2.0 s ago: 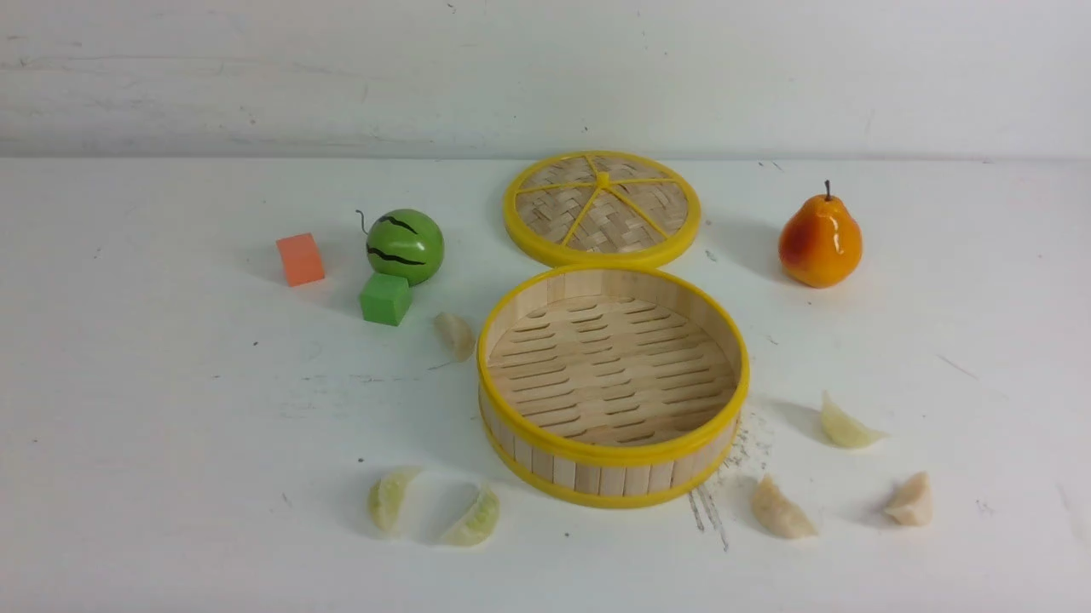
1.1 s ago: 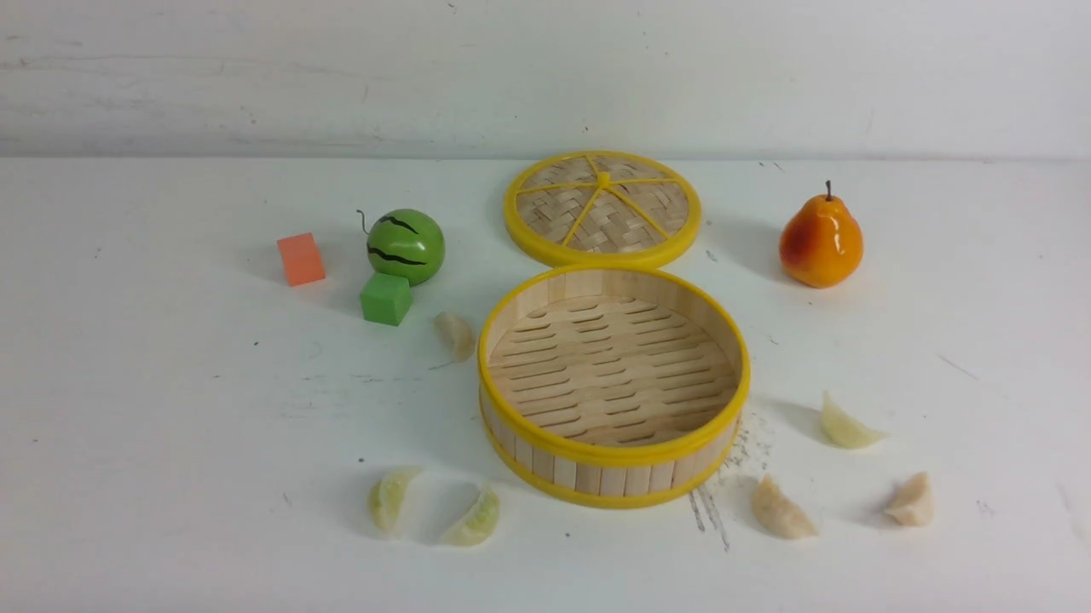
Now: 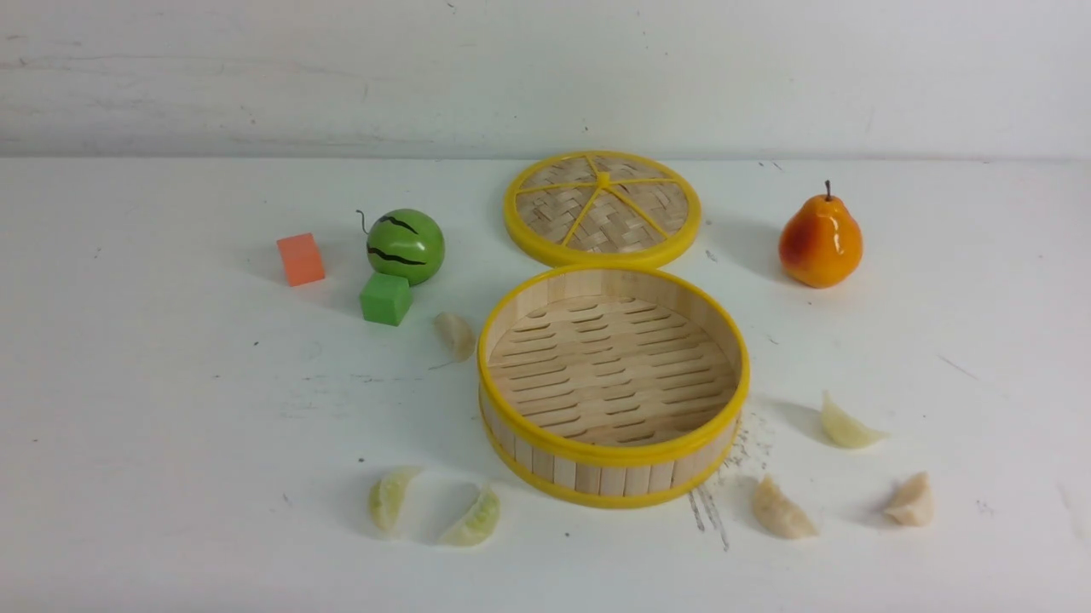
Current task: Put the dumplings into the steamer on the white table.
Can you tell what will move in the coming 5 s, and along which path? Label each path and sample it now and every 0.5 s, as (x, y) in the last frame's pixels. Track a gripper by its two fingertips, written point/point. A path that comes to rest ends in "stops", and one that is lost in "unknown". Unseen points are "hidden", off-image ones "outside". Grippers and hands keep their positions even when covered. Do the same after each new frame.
white dumpling: (453, 335) (453, 335) (453, 335) (453, 335) (453, 335) (453, 335) (453, 335) (461, 313) (483, 245) (537, 263) (599, 303)
robot's left gripper: outside outside (3, 579)/outside outside (102, 411)/(102, 411) (331, 304)/(399, 295) (401, 321)/(464, 306) (429, 334)/(480, 328) (444, 287)/(470, 286) (660, 304)/(690, 308) (645, 328)/(688, 331)
robot's right gripper: outside outside outside outside (956, 450)/(957, 450) (937, 474)/(939, 472) (939, 481)/(942, 479) (950, 491)/(955, 487) (951, 491)/(956, 487) (951, 489)/(957, 484) (963, 488)/(971, 481)

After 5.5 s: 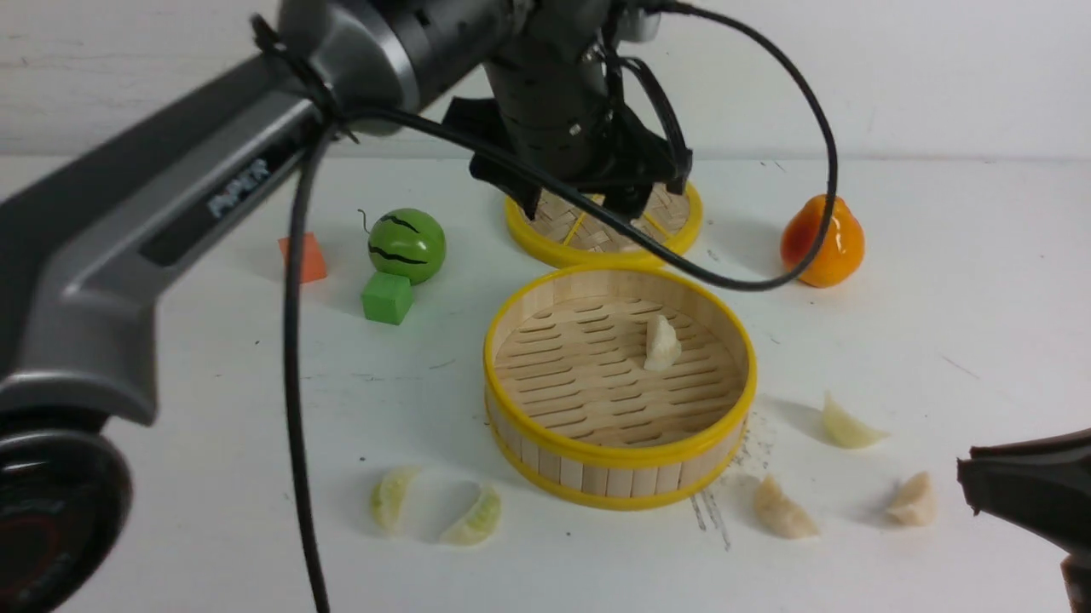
pale green dumpling: (390, 499) (390, 499) (390, 499) (390, 446) (576, 284) (591, 316) (600, 335) stops
pale green dumpling: (472, 518) (472, 518) (472, 518) (472, 518) (472, 518) (472, 518) (472, 518) (472, 518) (472, 520) (494, 464) (550, 319)
robot's left gripper: (539, 202)/(622, 223) (296, 364)/(384, 371) (342, 474)/(418, 483) (384, 458)/(413, 461) (570, 280)/(597, 282) (585, 341)/(619, 344) (555, 190)/(628, 197) (432, 239)/(514, 262) (429, 476)/(496, 511) (461, 528)/(503, 551) (546, 316)/(570, 320)

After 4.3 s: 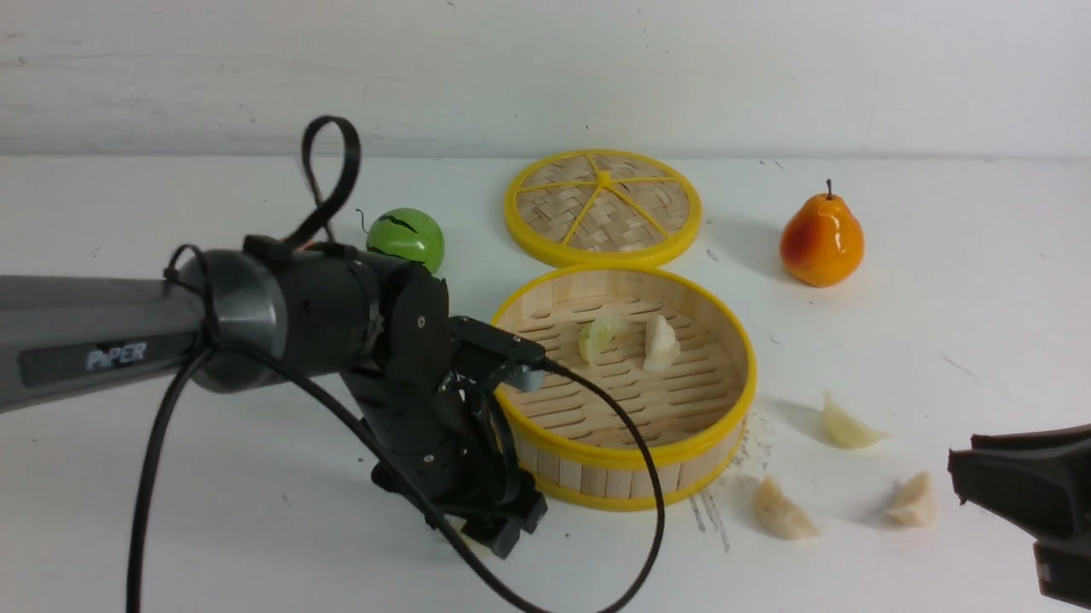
pale green dumpling: (472, 523) (528, 377) (553, 314) (543, 349) stops
beige dumpling: (782, 509) (782, 509) (782, 509) (782, 509) (782, 509) hidden hidden hidden hidden (576, 404) (576, 404)
robot's left gripper: (453, 514)/(513, 547) (499, 441)/(522, 448) (567, 335)/(589, 337) (524, 354)/(575, 360) (474, 202)/(514, 209) (315, 369)/(315, 369) outside (193, 607)/(193, 607) outside outside outside
robot's right gripper: (951, 472)/(971, 460) (950, 472)/(971, 460) (950, 474)/(971, 462) (948, 473)/(969, 461) (939, 439)/(939, 439) (821, 482)/(826, 478) (758, 552)/(807, 507) (764, 486)/(782, 471) (575, 400)/(596, 389) (557, 428)/(604, 403) (819, 378)/(875, 353)

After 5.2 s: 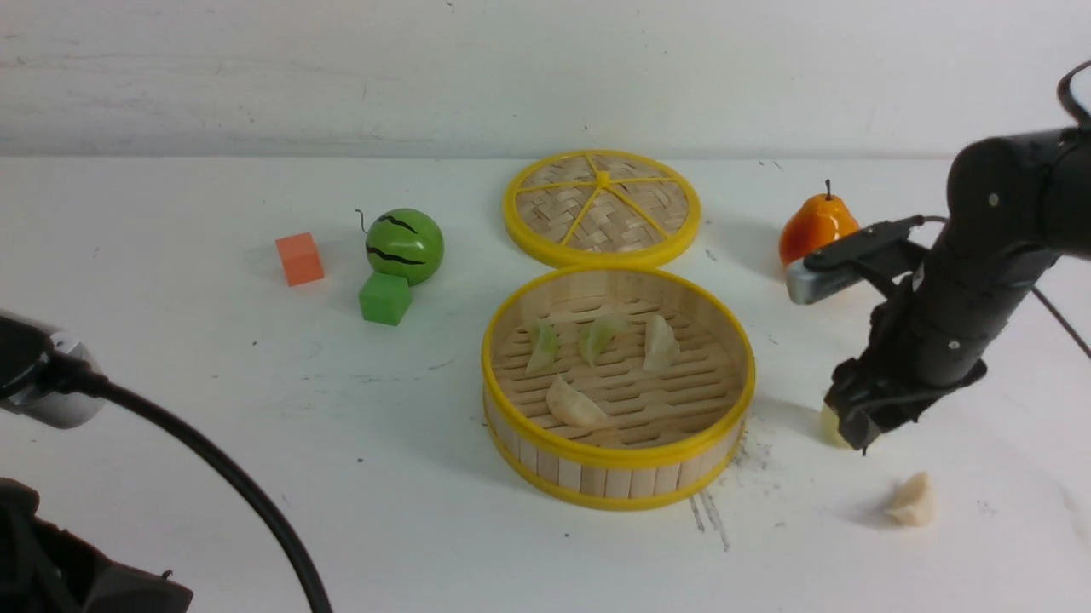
yellow-green dumpling: (849, 424) (851, 431) (719, 387) (635, 390) (639, 396) (638, 394) stops
cream dumpling: (910, 501) (910, 501) (910, 501) (910, 501) (910, 501) (910, 501) (910, 501) (914, 505) (740, 395) (685, 396) (685, 384)
robot's left gripper: (163, 610)/(167, 611) (164, 607)/(169, 609) (167, 598)/(172, 601) (97, 583)/(104, 587) outside/(7, 575) (13, 521)/(26, 528) (10, 528)/(24, 535) (6, 534)/(23, 542) (3, 534)/(23, 544) outside outside
robot's right gripper: (846, 436)/(895, 409) (814, 442)/(844, 422) (730, 357)/(754, 341) (602, 409)/(625, 393) (637, 339)/(693, 305) (858, 442)/(934, 428) (877, 496)/(953, 511) (895, 509)/(931, 513) (699, 355)/(729, 347) (657, 388)/(693, 376) (708, 239)/(755, 224)

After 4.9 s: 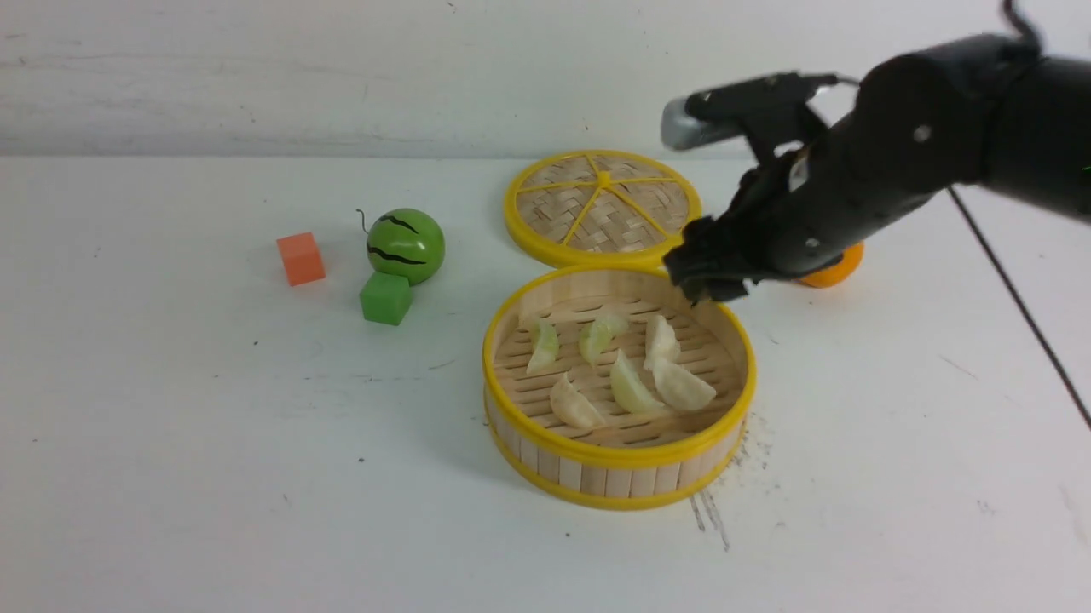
robot's right gripper: (682, 294)/(740, 274) (879, 164)/(879, 164) outside outside outside outside outside stops

